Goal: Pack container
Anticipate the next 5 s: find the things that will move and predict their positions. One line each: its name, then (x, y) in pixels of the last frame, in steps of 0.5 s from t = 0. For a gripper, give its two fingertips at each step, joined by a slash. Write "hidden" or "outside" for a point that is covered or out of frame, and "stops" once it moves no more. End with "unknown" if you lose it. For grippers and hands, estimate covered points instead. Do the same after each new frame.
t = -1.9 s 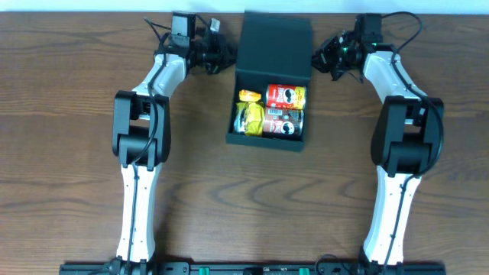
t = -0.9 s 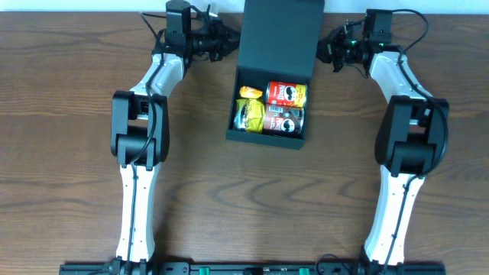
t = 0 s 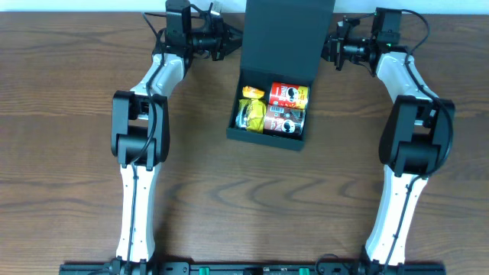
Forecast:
dark green box with hinged lid: (280, 71) (280, 70) (272, 102) (270, 108) stops
left gripper: (248, 35)/(248, 37) (251, 27)/(251, 29) (252, 28)/(252, 30) outside (176, 12)/(182, 27) (185, 92)/(185, 112) (196, 87)/(196, 106) (216, 91)/(215, 110) (227, 93)/(225, 112) (231, 98)/(228, 117) (231, 101)/(228, 120)
right gripper: (315, 53)/(315, 50) (313, 55)/(313, 53) (307, 60)/(307, 58) (342, 50)/(341, 43) (390, 70)/(399, 46) (364, 124)/(375, 96) (339, 117)/(346, 105) (322, 111)/(327, 103) (315, 110)/(319, 103) (309, 109)/(314, 103) (308, 107)/(313, 100)

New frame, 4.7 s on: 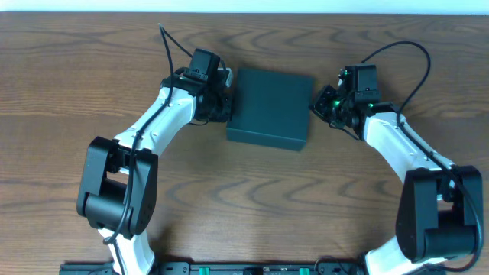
dark green box with hinged lid: (270, 108) (270, 108) (269, 108) (269, 108) (266, 108) (259, 108) stops
left gripper: (231, 99)/(228, 118) (231, 103)/(228, 121) (231, 106)/(228, 124) (230, 108)/(227, 126) (225, 106)/(222, 125) (219, 100)/(217, 120) (194, 83)/(193, 108) (117, 145)/(139, 174) (97, 170)/(152, 180) (144, 140)/(185, 149) (150, 156)/(188, 165)
right gripper: (309, 108)/(313, 102) (308, 107)/(313, 100) (308, 105)/(312, 98) (307, 103)/(311, 96) (304, 104)/(308, 97) (302, 102)/(305, 94) (339, 99)/(336, 82) (387, 162)/(409, 134) (365, 173)/(421, 165) (331, 156)/(373, 146) (324, 163)/(363, 156)

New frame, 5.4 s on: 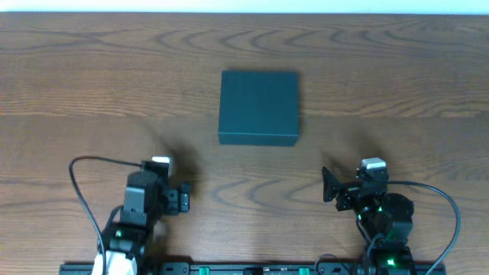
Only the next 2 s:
left gripper: (151, 176)/(186, 186) (141, 164)/(185, 167) (125, 155)/(166, 155) (112, 157)/(154, 152) (112, 157)/(154, 152)
right gripper: (324, 167)/(362, 162) (332, 160)/(375, 150) (339, 157)/(384, 151) (350, 154)/(395, 153) (350, 154)/(395, 153)

